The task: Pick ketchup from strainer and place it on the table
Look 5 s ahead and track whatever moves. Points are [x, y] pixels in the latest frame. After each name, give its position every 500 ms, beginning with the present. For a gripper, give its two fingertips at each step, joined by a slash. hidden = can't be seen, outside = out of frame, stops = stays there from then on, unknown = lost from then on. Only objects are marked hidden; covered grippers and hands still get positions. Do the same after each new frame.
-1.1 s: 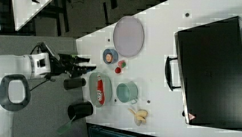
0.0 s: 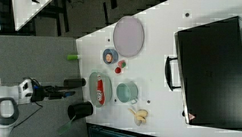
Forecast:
red ketchup bottle: [101, 90] [101, 90] [101, 90] [101, 90] [101, 90] [95, 90] [88, 91] [88, 84] [96, 70] [104, 56] [117, 49]
black robot gripper: [75, 93]/[74, 87] [84, 95]/[83, 91] [93, 97]/[92, 94] [101, 98]/[100, 96] [104, 96]/[102, 95] [99, 97]/[97, 95] [91, 97]/[89, 95] [91, 92]/[89, 90] [100, 79]/[97, 77] [109, 66]/[106, 64] [122, 61]/[119, 59]

